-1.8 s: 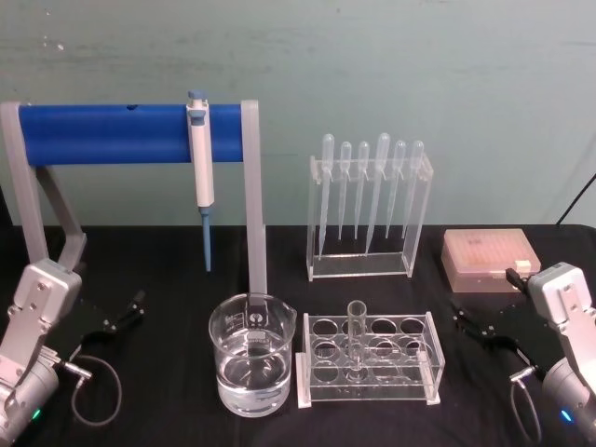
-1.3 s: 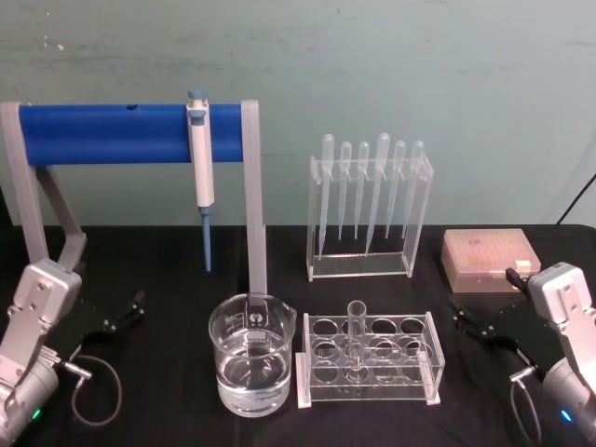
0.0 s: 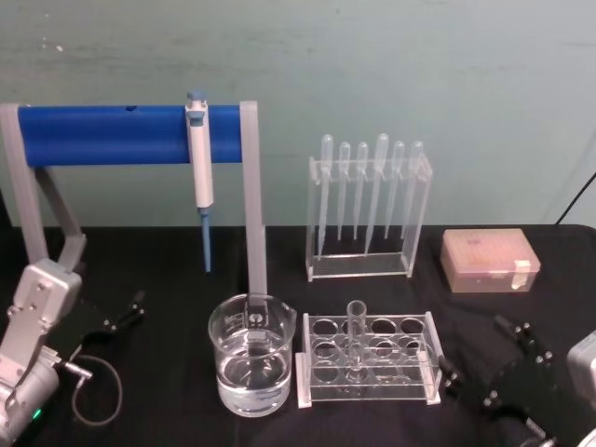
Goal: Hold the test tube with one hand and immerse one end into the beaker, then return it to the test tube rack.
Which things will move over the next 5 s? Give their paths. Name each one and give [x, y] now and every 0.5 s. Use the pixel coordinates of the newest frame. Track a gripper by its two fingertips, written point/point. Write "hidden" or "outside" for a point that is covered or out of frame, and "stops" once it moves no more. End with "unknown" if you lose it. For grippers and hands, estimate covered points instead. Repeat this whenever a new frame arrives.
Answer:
glass test tube: [357, 343] [357, 343] [357, 342] [357, 342] [359, 331] [365, 300] [370, 277] [348, 254] [288, 251] [259, 276] [255, 294]
robot's right gripper: [438, 366]/[490, 326] [352, 373]/[402, 324] [321, 339]/[369, 297] [333, 323]/[359, 301] [347, 308]/[360, 298] [358, 260]/[372, 251] [363, 238]/[376, 229] [345, 218]/[358, 209] [273, 207]/[286, 197] [242, 235]/[255, 226] [241, 275]/[253, 266]

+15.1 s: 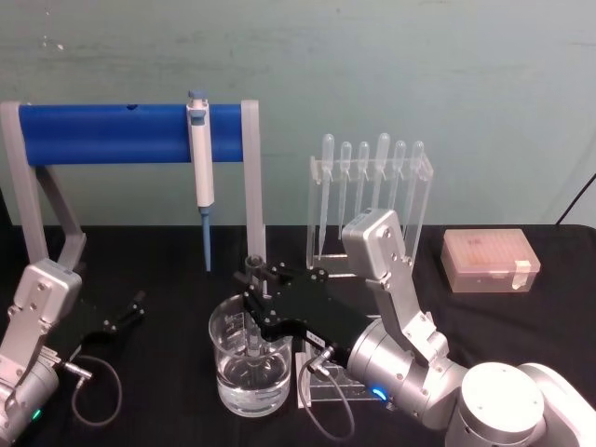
glass test tube: [254, 311] [254, 311] [254, 311] [254, 311] [254, 311] [254, 311] [254, 311] [254, 311] [255, 291] [261, 229] [346, 241]
robot's right gripper: [241, 279]/[253, 270] [241, 279]/[253, 270] [241, 279]/[253, 270] [241, 279]/[253, 270] [241, 279]/[253, 270] [241, 279]/[253, 270] [241, 279]/[253, 270] [241, 279]/[253, 270] [241, 250]/[253, 239] [250, 185]/[264, 174] [338, 203]/[352, 192]

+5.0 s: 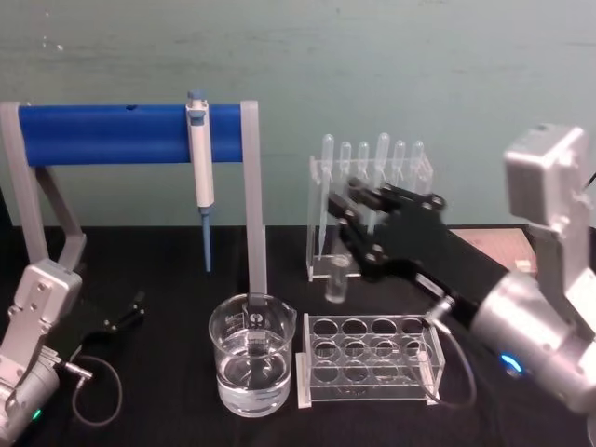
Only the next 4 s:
glass test tube: [346, 241] [370, 281] [372, 291] [367, 301] [364, 314] [364, 328] [363, 338] [361, 345] [361, 345]
robot's right gripper: [338, 203]/[352, 192] [362, 248]/[376, 238] [364, 257]/[378, 249] [358, 267]/[372, 258] [355, 282]/[368, 274] [352, 291]/[367, 282] [331, 293]/[373, 267] [352, 251]/[416, 217] [437, 259]/[503, 236]

